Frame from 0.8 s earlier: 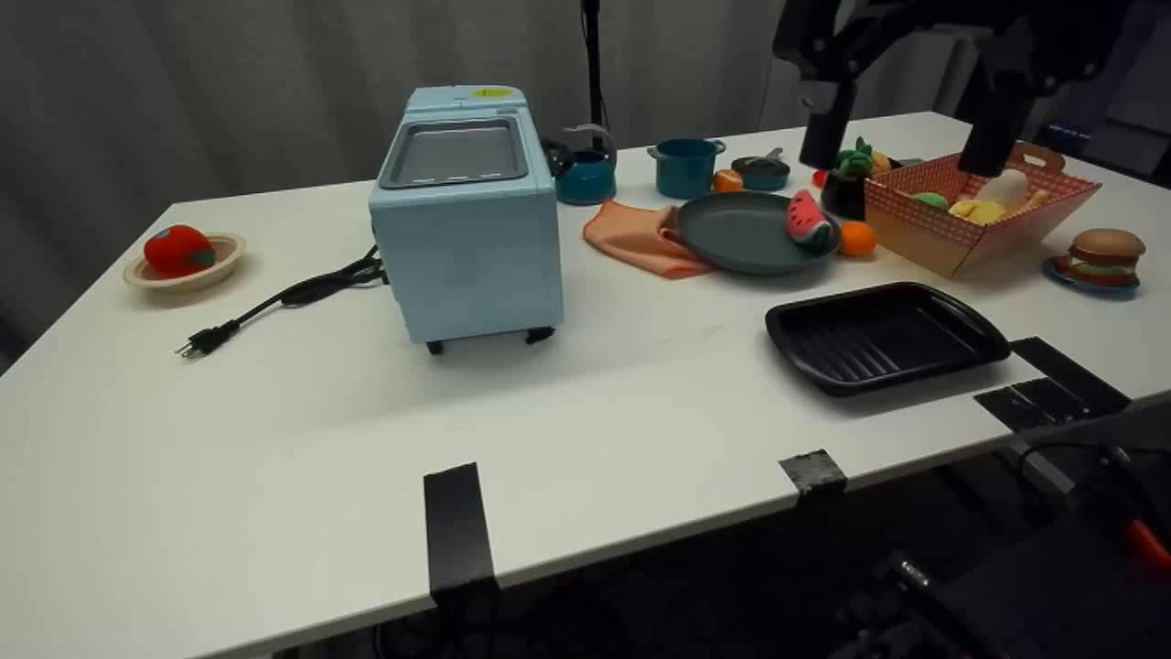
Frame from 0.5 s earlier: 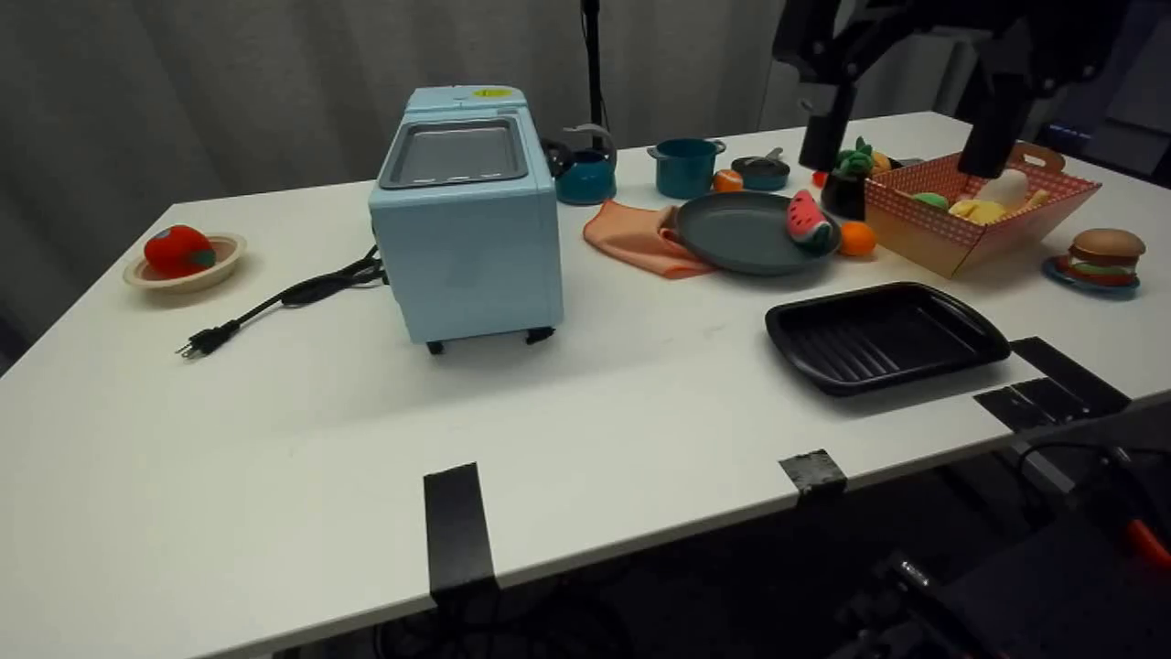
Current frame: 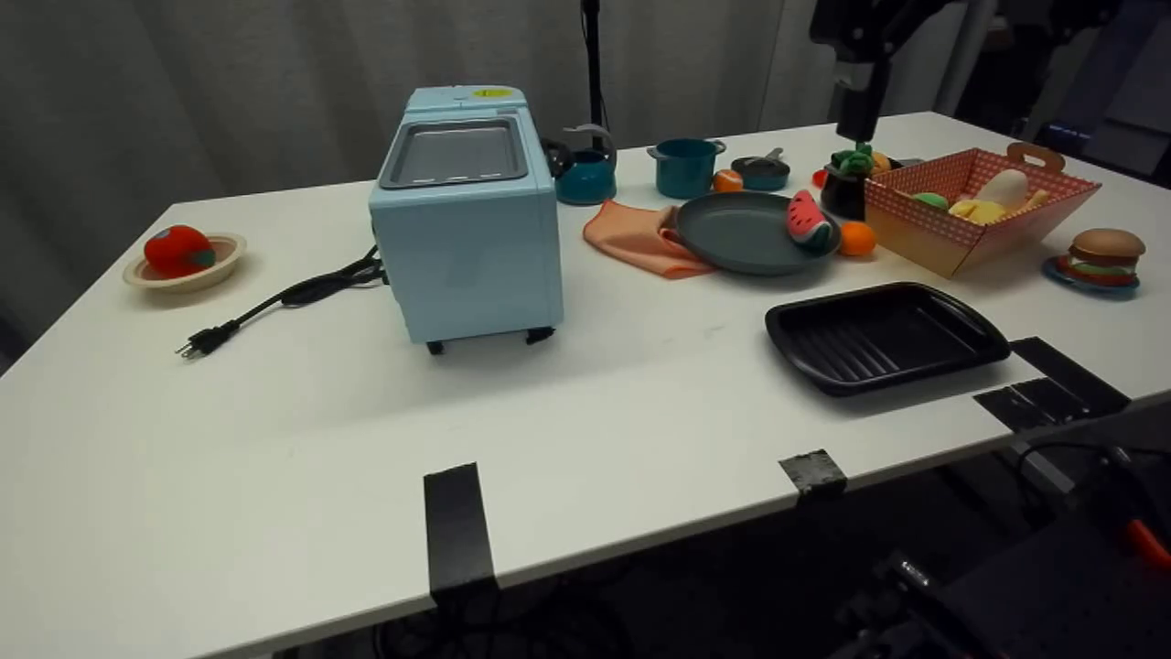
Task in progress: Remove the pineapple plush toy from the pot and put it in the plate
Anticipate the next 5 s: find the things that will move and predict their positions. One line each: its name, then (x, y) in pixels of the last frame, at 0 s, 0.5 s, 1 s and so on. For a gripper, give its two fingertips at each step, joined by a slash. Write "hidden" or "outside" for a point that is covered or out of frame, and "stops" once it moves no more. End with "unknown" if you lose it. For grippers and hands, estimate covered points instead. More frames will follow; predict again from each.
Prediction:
gripper: (996, 121)/(860, 137) (995, 124)/(860, 141) (971, 55)/(845, 61) (942, 12)/(834, 12) (945, 4)/(850, 2) outside outside (956, 2)/outside (934, 33)/(856, 31) (904, 68)/(835, 69) (881, 100)/(817, 101)

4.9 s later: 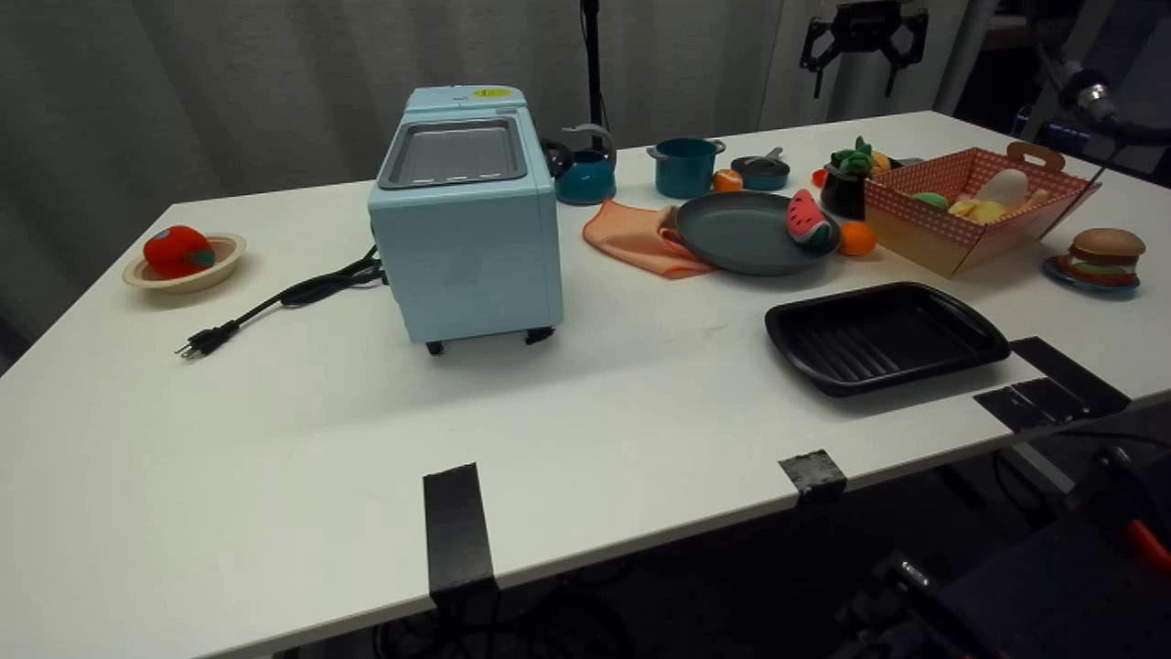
pineapple plush toy: (862, 168) (862, 168) (862, 168) (862, 168) (863, 167) (862, 154) (849, 108) (819, 101) (799, 142) (783, 188) (774, 210)
gripper: (883, 95)/(819, 96) (872, 126)/(811, 129) (878, 149)/(819, 153) (886, 160)/(828, 166) (868, 163)/(842, 165) (860, 149)/(854, 150) (854, 86)/(848, 86) (824, 75)/(818, 75) (804, 119)/(798, 119) (793, 164)/(786, 165) (797, 161)/(761, 163)

